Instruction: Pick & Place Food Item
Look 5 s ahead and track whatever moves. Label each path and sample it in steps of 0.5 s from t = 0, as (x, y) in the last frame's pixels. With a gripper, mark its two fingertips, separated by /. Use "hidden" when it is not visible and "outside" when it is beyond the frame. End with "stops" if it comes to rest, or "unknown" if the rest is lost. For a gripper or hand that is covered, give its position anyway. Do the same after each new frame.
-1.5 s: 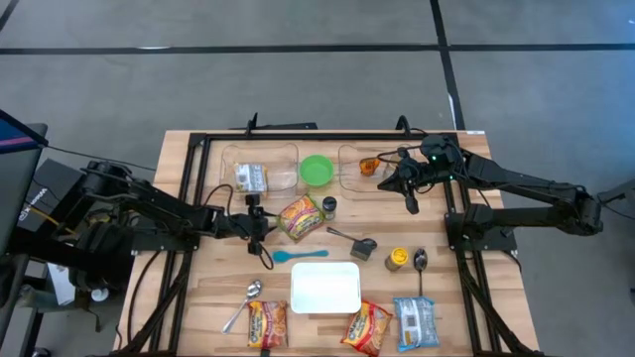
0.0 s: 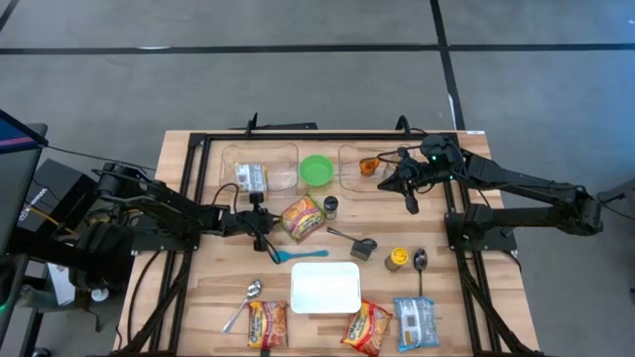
green snack bag: (303, 217) (306, 218) (308, 218) (307, 217) (281, 215) (261, 174) (263, 167) (266, 160) (272, 159) (280, 163) (282, 162)
robot's left gripper: (279, 217)/(279, 219) (281, 219)/(281, 219) (284, 216)/(284, 216) (287, 214)/(287, 214) (277, 197)/(277, 197) (260, 153)/(260, 153) (258, 138)/(258, 138) (263, 140)/(263, 140) (269, 147)/(269, 147) (271, 144)/(271, 144) (284, 145)/(284, 145)

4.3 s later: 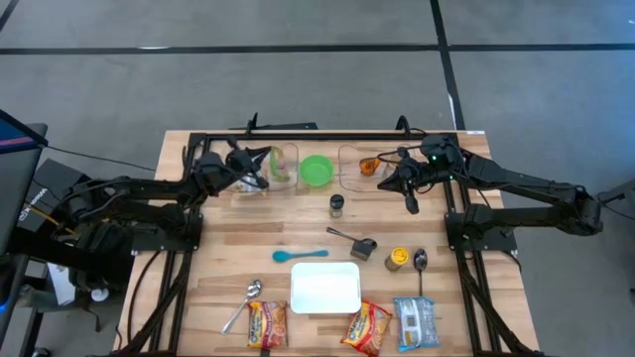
robot's left gripper: (270, 146)/(270, 146) (280, 144)/(280, 144) (281, 140)/(281, 140) (279, 137)/(279, 137) (279, 142)/(279, 142) (279, 145)/(281, 148) (277, 149)/(280, 153) (274, 145)/(277, 149) (287, 141)/(288, 142) (298, 144)/(298, 144) (297, 148)/(297, 148)

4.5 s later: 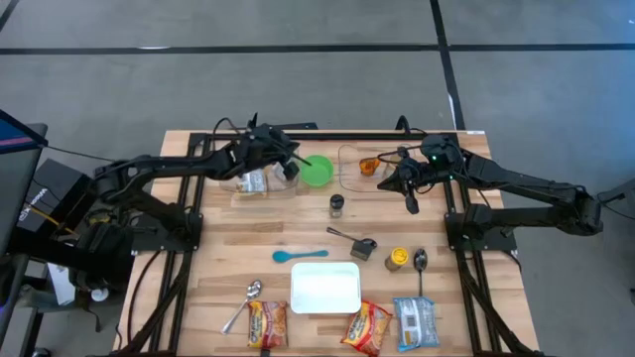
robot's left gripper: (298, 144)/(298, 144) (297, 148)/(297, 148) (290, 154)/(290, 154) (285, 150)/(285, 150) (289, 152)/(289, 152) (288, 160)/(288, 160) (286, 163)/(286, 163) (294, 161)/(294, 161) (292, 164)/(292, 164) (289, 172)/(289, 172) (288, 172)/(288, 172)

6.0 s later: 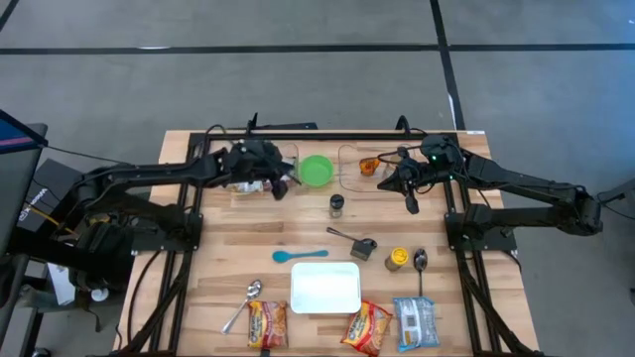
robot's left gripper: (294, 168)/(294, 168) (297, 207)/(297, 207) (280, 270)/(280, 270) (249, 310)/(249, 310) (256, 300)/(256, 300) (267, 287)/(267, 287) (257, 292)/(257, 292) (256, 302)/(256, 302) (277, 321)/(277, 321) (285, 337)/(285, 337) (252, 314)/(252, 314)

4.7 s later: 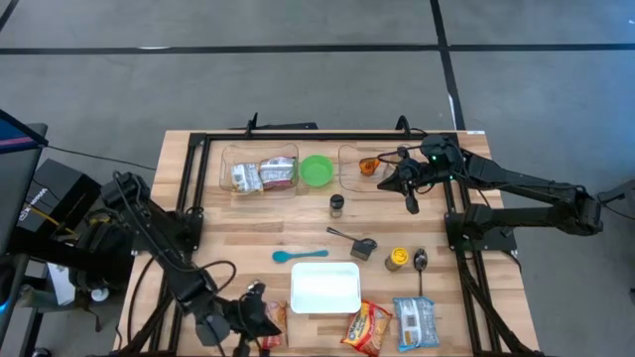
robot's left gripper: (279, 334)/(279, 334) (244, 312)/(244, 312) (242, 305)/(242, 305) (244, 300)/(244, 300) (245, 300)/(245, 300) (243, 307)/(243, 307) (244, 307)/(244, 307) (252, 298)/(248, 311) (252, 297)/(248, 309) (255, 298)/(251, 310) (254, 301)/(253, 304)

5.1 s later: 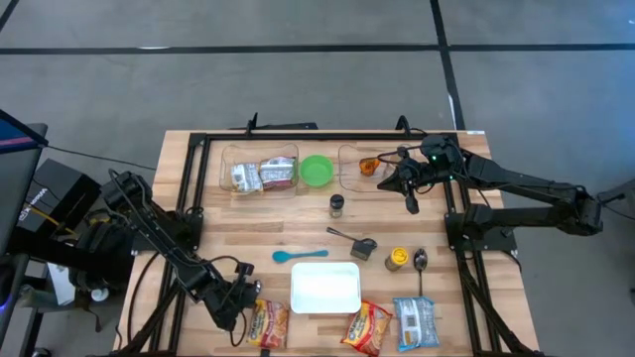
red and yellow snack bag: (269, 324) (269, 325) (270, 304) (269, 273) (268, 240) (268, 212) (266, 159) (251, 133) (254, 141) (252, 147) (251, 153)
robot's left gripper: (254, 302)/(253, 304) (255, 305)/(255, 305) (255, 296)/(255, 296) (256, 267)/(256, 267) (253, 221)/(253, 221) (264, 199)/(264, 199) (252, 142)/(252, 142) (240, 116)/(240, 116) (244, 124)/(244, 124) (238, 130)/(238, 130) (238, 138)/(238, 138)

